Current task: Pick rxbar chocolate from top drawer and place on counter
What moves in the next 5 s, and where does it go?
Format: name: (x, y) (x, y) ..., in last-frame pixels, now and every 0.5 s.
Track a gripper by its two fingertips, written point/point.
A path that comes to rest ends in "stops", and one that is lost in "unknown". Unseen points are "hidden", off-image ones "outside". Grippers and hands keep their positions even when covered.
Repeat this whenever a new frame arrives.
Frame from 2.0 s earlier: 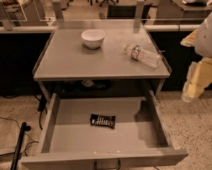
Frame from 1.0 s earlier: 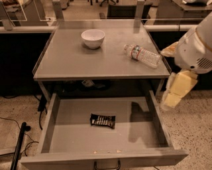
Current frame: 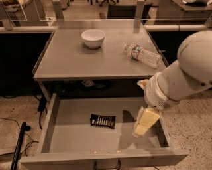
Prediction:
robot gripper with yellow fingers: (136, 134)/(138, 83) (125, 131)/(134, 86) (122, 130)/(133, 87) (118, 130)/(129, 89) (114, 128)/(127, 91) (112, 129)/(124, 93) (111, 134)/(117, 97) (108, 139)/(113, 101) (107, 140)/(111, 103) (106, 141)/(111, 105) (104, 141)/(111, 106)

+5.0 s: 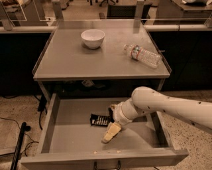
black rxbar chocolate bar: (103, 121) (103, 121) (103, 121) (103, 121) (103, 120) (102, 120) (100, 122) (98, 118) (98, 109) (101, 96) (103, 83)
robot gripper with yellow fingers: (104, 141)/(111, 106) (103, 141)/(110, 108) (103, 137)/(109, 109) (102, 135)/(108, 110) (102, 129)/(107, 112) (103, 125)/(106, 113) (101, 126)/(105, 114) (100, 123)/(102, 110) (100, 114)/(103, 101) (102, 102)/(105, 89) (104, 90)/(108, 77)

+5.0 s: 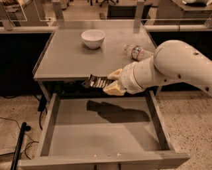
black rxbar chocolate bar: (103, 83) (102, 78) (102, 73) (101, 64) (99, 55) (97, 52) (94, 49) (95, 51) (95, 54) (95, 56) (95, 56)
robot gripper with yellow fingers: (104, 90)/(108, 77) (103, 85)/(107, 72) (103, 80)/(107, 67) (101, 71)/(106, 58) (100, 61)/(104, 49) (98, 57)/(102, 46) (95, 54)/(99, 43) (96, 56)/(100, 46) (96, 58)/(100, 49) (96, 60)/(100, 50) (96, 60)/(100, 50)

